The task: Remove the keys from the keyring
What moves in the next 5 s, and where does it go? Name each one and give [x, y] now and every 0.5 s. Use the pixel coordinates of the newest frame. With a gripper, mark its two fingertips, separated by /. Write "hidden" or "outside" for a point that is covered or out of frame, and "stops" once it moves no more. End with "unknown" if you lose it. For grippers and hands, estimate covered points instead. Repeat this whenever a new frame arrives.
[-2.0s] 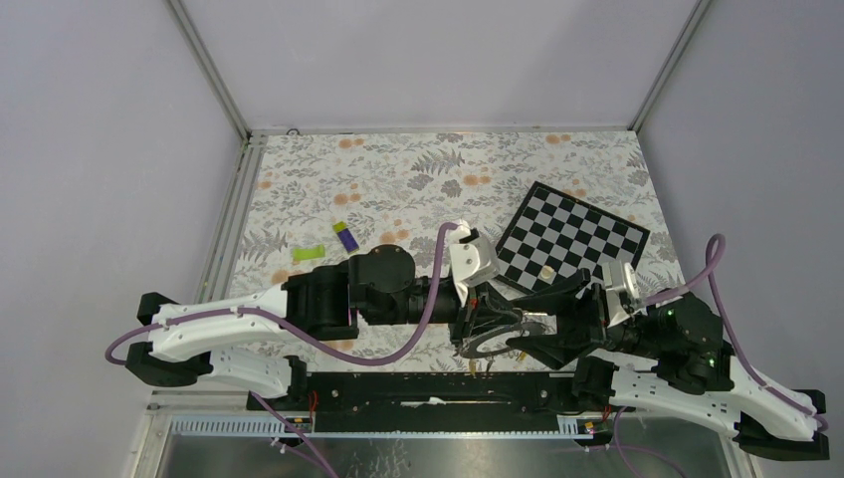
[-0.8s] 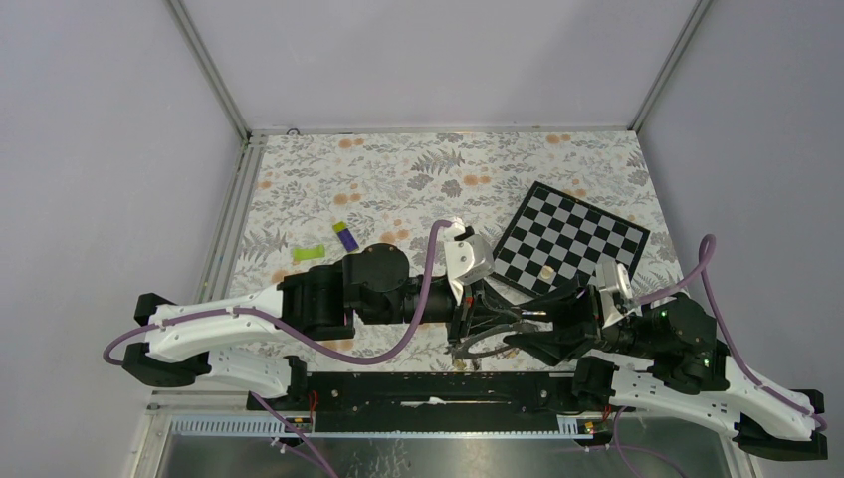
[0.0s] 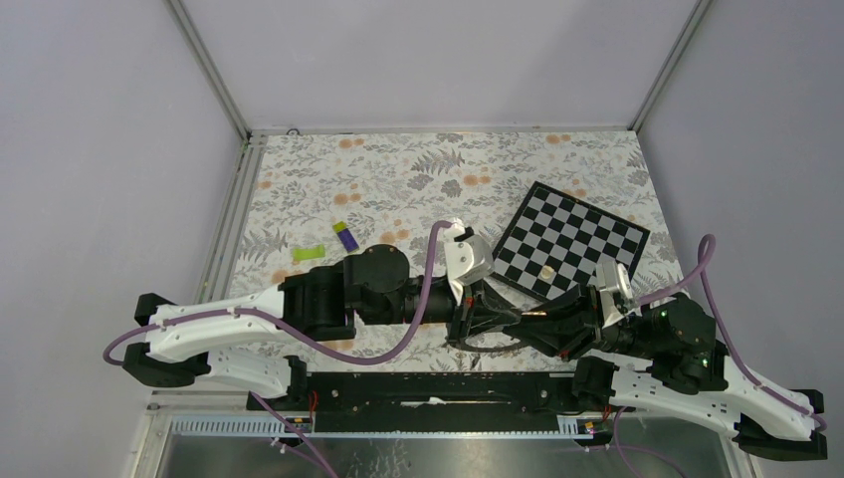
key with yellow tag: [463, 354] [467, 372] [471, 363] [464, 357] [509, 367] [523, 367] [519, 362] [523, 366] [468, 374] [491, 369] [516, 364]
robot's right gripper: [499, 326]/[499, 318] [497, 332]/[497, 314] [497, 330]/[497, 316] [498, 328]/[498, 315] [498, 326]/[498, 313] [500, 323]/[501, 309] [500, 323]/[501, 310] [502, 324]/[503, 304] [503, 336]/[503, 307] [499, 340]/[499, 313] [509, 345]/[508, 311]

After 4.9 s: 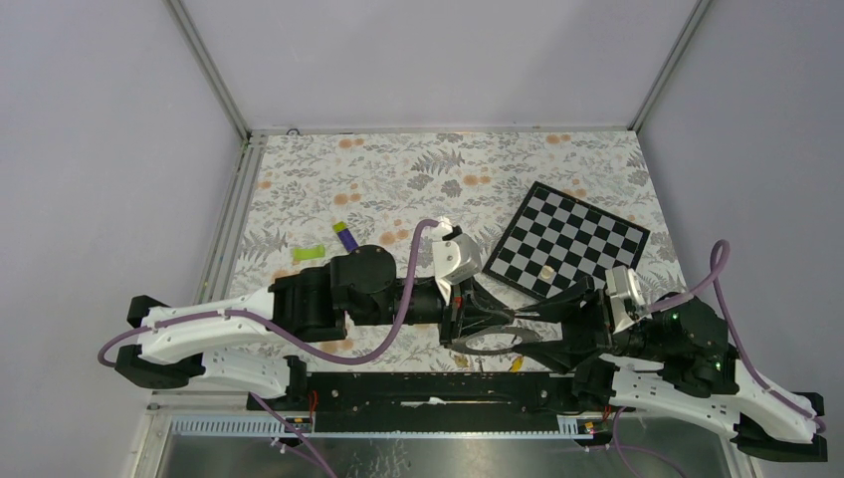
key with yellow tag: [517, 363] [511, 367] [513, 362] [467, 368] [469, 379] [462, 373] [462, 361] [470, 362] [487, 376] [474, 386] [484, 379]
robot's right gripper: [509, 344]/[508, 312] [500, 344]/[500, 305] [497, 334]/[499, 301] [497, 331]/[499, 300] [495, 333]/[497, 300] [492, 329]/[492, 313] [492, 330]/[492, 318] [492, 328]/[492, 314] [509, 347]/[506, 307] [508, 345]/[506, 312] [510, 336]/[509, 312]

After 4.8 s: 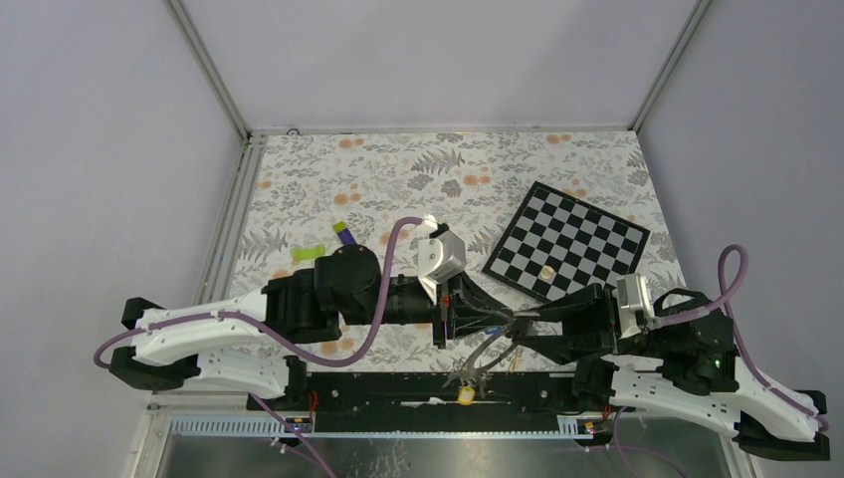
large metal keyring: [492, 350] [493, 332] [491, 331] [490, 327] [490, 322] [489, 319] [489, 322] [486, 323] [482, 315] [474, 301] [471, 300]
key with yellow tag: [466, 393] [522, 350] [509, 358] [509, 352] [509, 347] [511, 341] [520, 334] [470, 355] [458, 355] [458, 339] [448, 344]
key with blue tag: [492, 329] hidden hidden hidden hidden hidden [497, 305] [495, 309] [487, 297] [477, 285] [472, 281]
key with black tag: [481, 387] [481, 354] [480, 354] [477, 352] [474, 350] [471, 349] [474, 355] [475, 354] [470, 351] [467, 335] [457, 337]
robot's left gripper: [515, 318]/[515, 318] [512, 310]/[512, 310] [510, 308]/[510, 308] [510, 308]/[510, 308] [508, 291]/[508, 291] [512, 289]/[512, 289] [513, 290]/[513, 290] [513, 292]/[513, 292] [505, 281]/[505, 281] [488, 266]/[488, 266] [488, 261]/[488, 261]
robot's right gripper: [509, 336]/[508, 313] [507, 336]/[506, 310] [499, 336]/[498, 304] [498, 333]/[498, 295] [490, 317]/[494, 286] [489, 309]/[495, 278] [488, 307]/[491, 285] [491, 312]/[496, 285] [502, 317]/[511, 272] [504, 304]/[510, 275] [488, 298]/[493, 276]

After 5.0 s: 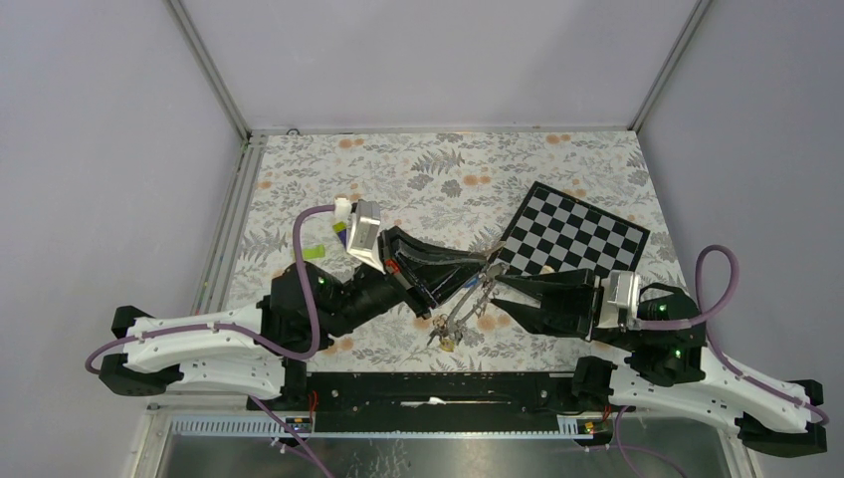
large metal keyring: [471, 300] [479, 305] [481, 308] stops
key with yellow tag: [447, 345] [465, 350] [470, 352] [475, 355] [477, 357] [483, 359] [476, 353] [475, 345] [468, 343] [457, 343] [488, 335]
key with blue tag: [472, 281] [480, 284] [481, 288] [482, 292] [483, 294] [484, 288] [482, 284] [481, 286] [480, 294] [479, 305] hidden
key with black tag: [456, 337] [479, 342] [477, 344] [475, 346] [472, 347] [480, 342] [474, 334] [474, 327] [473, 330] [470, 336] [471, 340]
robot's left gripper: [488, 261]/[488, 261] [495, 263]/[495, 263] [499, 264]/[499, 264] [500, 265]/[500, 265] [502, 268]/[502, 268] [501, 268]/[501, 268] [497, 264]/[497, 264] [500, 262]/[500, 262] [505, 279]/[505, 279] stops
robot's right gripper: [488, 297]/[493, 275] [485, 293]/[490, 271] [485, 289]/[488, 274] [484, 288]/[487, 275] [485, 284]/[486, 280] [491, 274]/[491, 274] [487, 266]/[487, 265] [482, 267]/[487, 260] [493, 287]/[499, 267] [493, 302]/[499, 268] [500, 308]/[505, 276]

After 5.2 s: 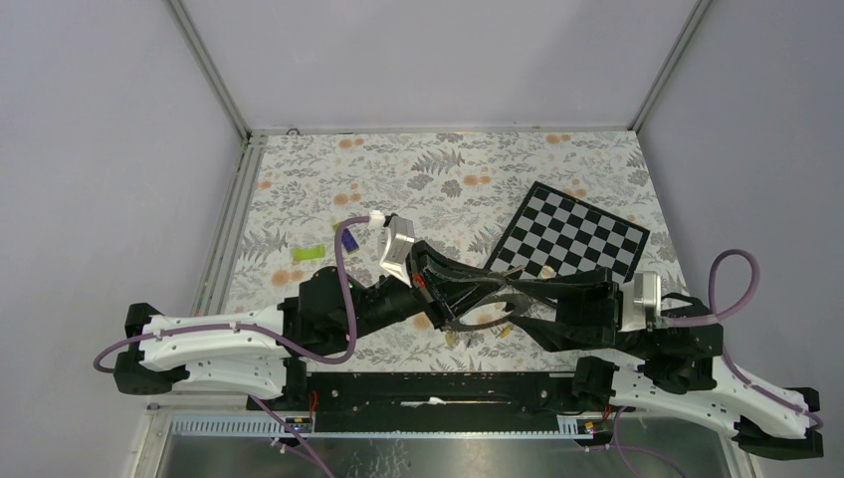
large metal keyring: [488, 309] [498, 319] [496, 316] [492, 311] [490, 317] [507, 341] [512, 344] [502, 338] [492, 333] [501, 327] [493, 321]
key with yellow tag: [505, 330] [523, 360] [514, 350] [504, 335] [516, 338] [511, 385] [509, 387] [494, 373] [479, 360] [518, 364] [496, 347]
key with blue tag: hidden hidden hidden hidden hidden [497, 320] [498, 334] [490, 352] [482, 370] [534, 358] hidden
key with black tag: [472, 341] [488, 352] [482, 347] [475, 340] [482, 353] [501, 363] [506, 366] [498, 365] [491, 363] [481, 354] [475, 342]
robot's left gripper: [506, 281]/[506, 281] [506, 281]/[506, 281] [505, 280]/[505, 281] [505, 281]/[505, 281] [508, 286]/[508, 286] [519, 299]/[519, 299] [523, 312]/[523, 312] [525, 323]/[525, 323] [510, 301]/[510, 301] [507, 290]/[507, 290] [507, 290]/[507, 290]
robot's right gripper: [506, 314]/[511, 280] [504, 318]/[505, 297] [493, 315]/[495, 296] [508, 303]/[512, 282] [510, 283]/[517, 264] [525, 269]/[538, 246] [507, 274]/[521, 251] [516, 291]/[528, 263] [519, 312]/[525, 287] [517, 295]/[520, 281] [511, 294]/[515, 278]

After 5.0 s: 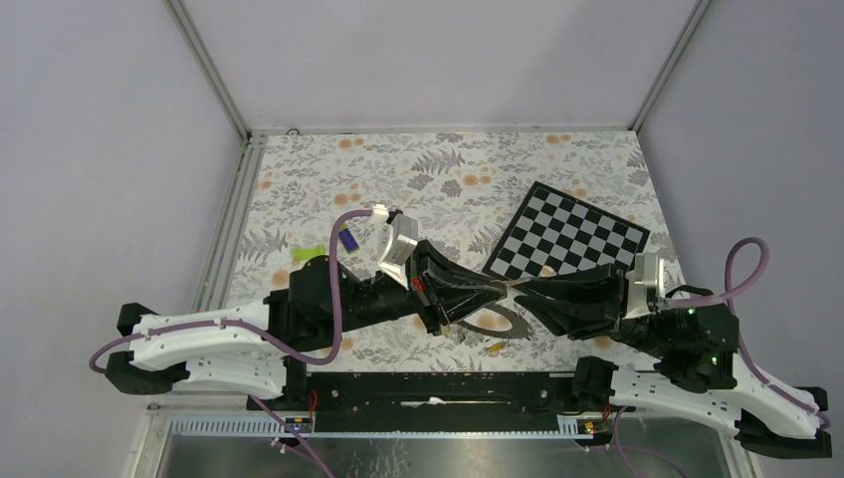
large metal keyring: [493, 321] [502, 331] [502, 330] [501, 326] [500, 334] [503, 335] [507, 331] [507, 335] [505, 342] stops
key with yellow tag: [496, 347] [514, 371] [509, 361] [503, 355] [495, 377] [502, 376] [520, 362] [517, 368] [506, 381] stops
robot's left gripper: [507, 290]/[507, 290] [511, 292]/[511, 292] [511, 291]/[511, 292] [513, 291]/[513, 291] [514, 292]/[514, 292] [518, 295]/[518, 295] [519, 295]/[519, 295] [513, 303]/[513, 303] [510, 305]/[510, 305] [508, 306]/[508, 306] [502, 315]/[502, 315]
robot's right gripper: [511, 294]/[515, 278] [503, 299]/[504, 285] [510, 299]/[512, 286] [508, 300]/[510, 290] [502, 302]/[503, 292] [500, 300]/[500, 295] [503, 299]/[503, 299] [503, 304]/[503, 304] [501, 307]/[501, 307] [502, 307]/[502, 307] [497, 316]/[497, 316]

